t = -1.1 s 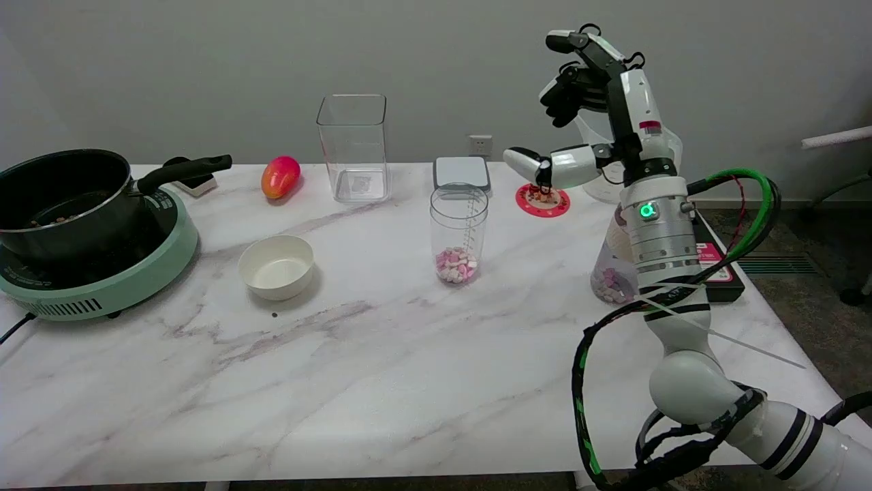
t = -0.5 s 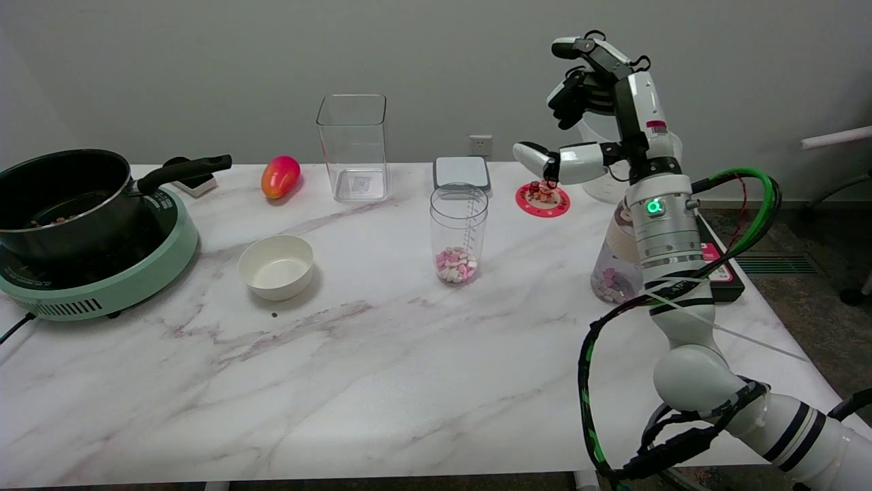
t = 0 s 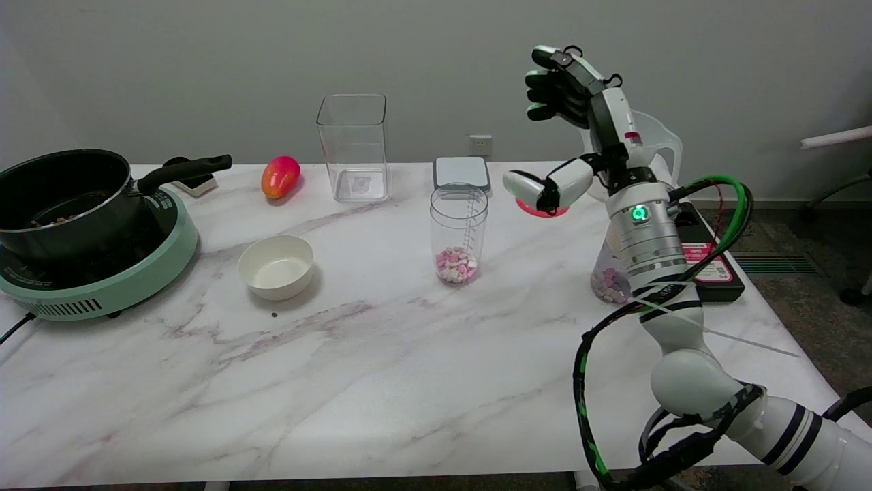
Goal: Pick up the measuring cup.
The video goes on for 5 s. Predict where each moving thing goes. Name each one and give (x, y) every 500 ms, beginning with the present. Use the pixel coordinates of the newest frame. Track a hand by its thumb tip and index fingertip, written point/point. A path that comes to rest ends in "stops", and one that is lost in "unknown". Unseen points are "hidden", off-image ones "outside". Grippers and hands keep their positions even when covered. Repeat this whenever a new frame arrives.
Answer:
five-fingered robot hand: (507, 179)/(535, 55) (505, 201)/(527, 75) (504, 223)/(519, 94) (501, 242)/(511, 115) (493, 252)/(503, 137) (480, 264)/(487, 157) (467, 276)/(476, 175) (459, 281)/(469, 181) (446, 275)/(463, 184) (426, 252)/(452, 192) (426, 237)/(452, 189)

